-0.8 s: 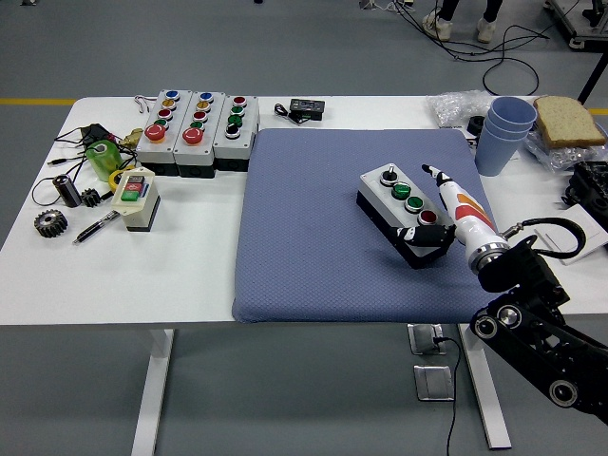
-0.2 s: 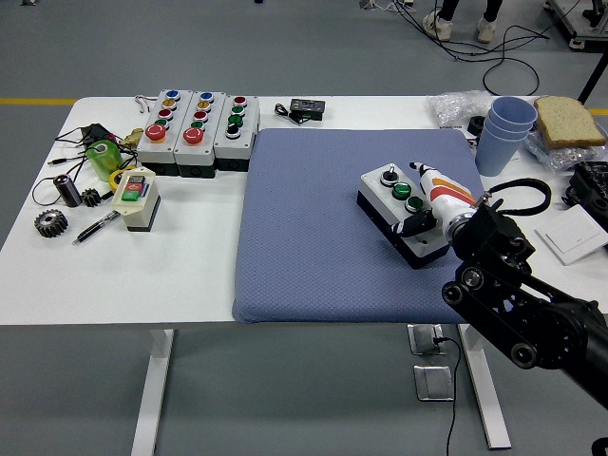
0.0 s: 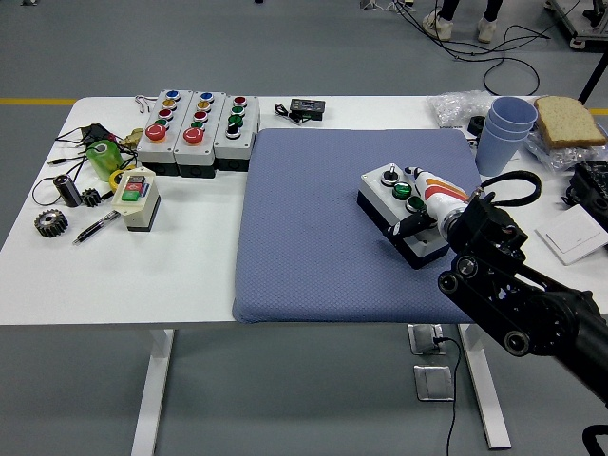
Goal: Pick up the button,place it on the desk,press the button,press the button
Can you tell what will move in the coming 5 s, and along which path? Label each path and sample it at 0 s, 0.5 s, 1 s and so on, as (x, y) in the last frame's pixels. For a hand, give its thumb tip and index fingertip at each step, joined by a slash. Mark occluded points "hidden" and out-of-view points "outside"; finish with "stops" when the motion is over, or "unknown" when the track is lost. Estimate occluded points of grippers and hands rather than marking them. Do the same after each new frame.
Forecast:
grey four-button control box: (405, 216) (409, 216) (416, 206) (400, 192) (358, 218) (353, 236) stops
five-fingered robot hand: (388, 233)/(408, 171) (399, 236)/(415, 176) (410, 229)/(423, 170) (400, 218)/(403, 156) (367, 245)/(348, 182) (364, 261)/(341, 201) (359, 261)/(338, 192) (363, 244)/(354, 166) (381, 253)/(384, 191) (388, 265)/(396, 219) (382, 266)/(393, 219)

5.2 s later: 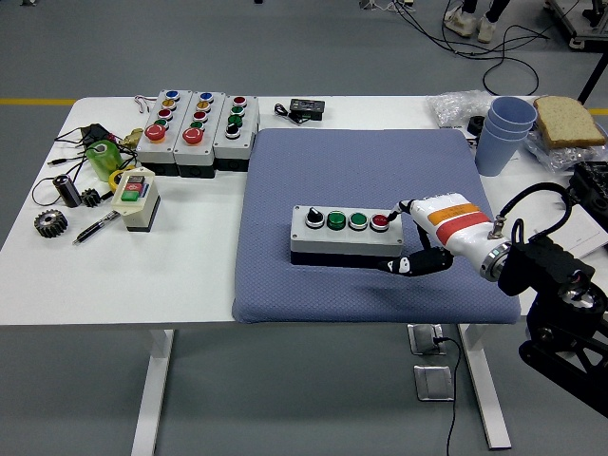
five-fingered robot hand: (379, 266)/(389, 219) (377, 264)/(386, 216) (371, 268)/(382, 219) (367, 271)/(378, 221) (355, 268)/(366, 220) (351, 259)/(362, 213) (370, 195)/(384, 152) (456, 126)/(465, 88) (523, 150)/(503, 117) (528, 152)/(506, 124) (527, 158)/(504, 131)

